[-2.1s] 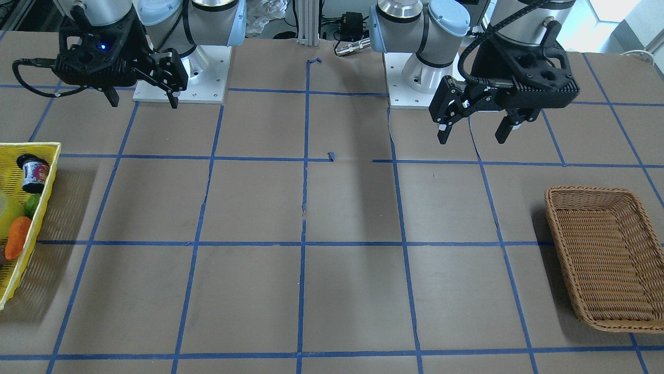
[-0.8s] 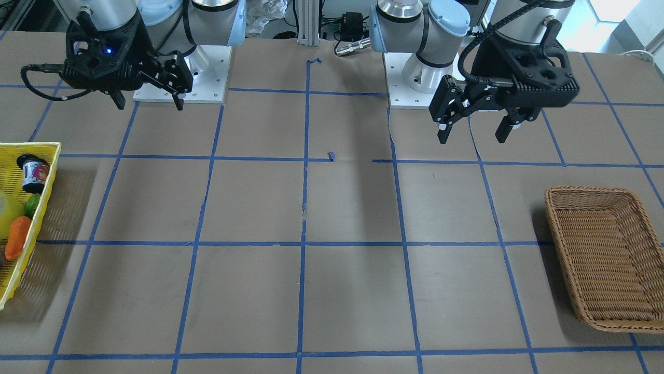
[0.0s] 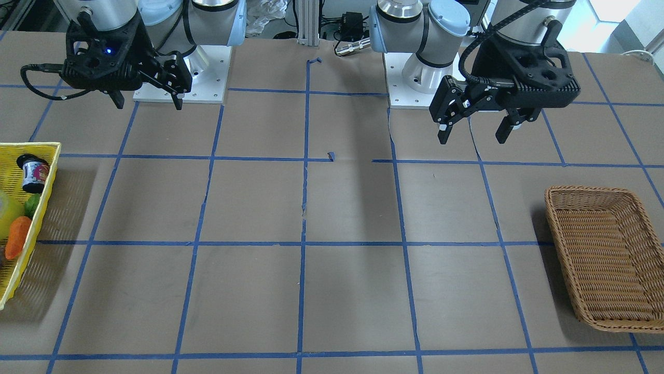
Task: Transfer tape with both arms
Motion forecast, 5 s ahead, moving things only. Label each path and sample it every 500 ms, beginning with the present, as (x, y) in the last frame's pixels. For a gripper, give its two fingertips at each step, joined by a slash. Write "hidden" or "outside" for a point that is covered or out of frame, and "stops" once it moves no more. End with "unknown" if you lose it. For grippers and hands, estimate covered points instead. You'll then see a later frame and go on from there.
robot's right gripper: (178, 106)/(125, 105) (177, 107)/(124, 106) (137, 119)/(84, 116) (41, 157)/outside (5, 176)/outside (11, 194)/outside (19, 205)/outside (14, 210)/outside (3, 209)/outside outside (55, 196)/(43, 195)

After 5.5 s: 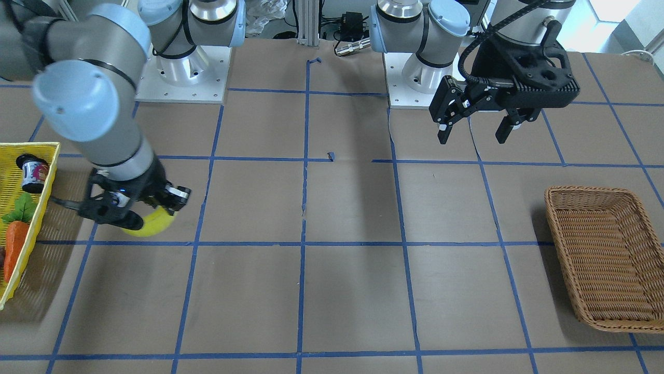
yellow tape roll: (147, 216) (216, 212) (285, 208) (302, 209) (308, 213) (308, 214) (308, 214) (308, 214) (308, 214) (312, 213) (330, 211)
robot's left gripper: (496, 140)/(443, 141) (496, 140)/(443, 140) (497, 139)/(444, 140) (494, 145)/(442, 146) (494, 146)/(442, 146) (489, 163)/(440, 164) (421, 194)/(377, 197) (360, 197)/(320, 199) (348, 207)/(313, 208) (339, 209)/(316, 210) (348, 213)/(339, 213)
robot's right gripper: (209, 214)/(199, 211) (286, 215)/(277, 213) (319, 211)/(311, 208) (329, 213)/(321, 211) (336, 216)/(311, 208) (287, 210)/(246, 199) (215, 162)/(167, 154) (200, 138)/(151, 129) (196, 145)/(146, 135) (202, 144)/(151, 140) (194, 147)/(143, 143)

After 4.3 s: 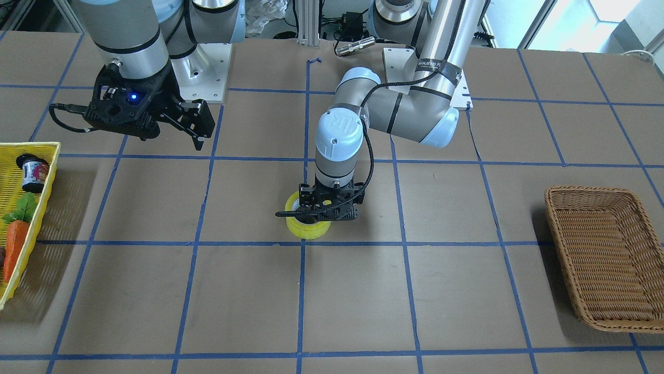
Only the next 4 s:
yellow tape roll: (308, 214) (316, 212) (397, 210) (523, 208) (590, 220) (597, 231) (594, 242) stops
robot's left gripper: (344, 207)/(313, 208) (333, 210)/(325, 211) (399, 215)/(389, 215) (543, 216)/(533, 214) (627, 236)/(617, 234) (618, 251)/(609, 249) (646, 258)/(609, 248) (572, 219)/(522, 210) (484, 128)/(433, 127)
robot's right gripper: (201, 145)/(151, 138) (197, 145)/(146, 142) (191, 148)/(139, 144) (180, 145)/(128, 141) (180, 140)/(128, 137) stops

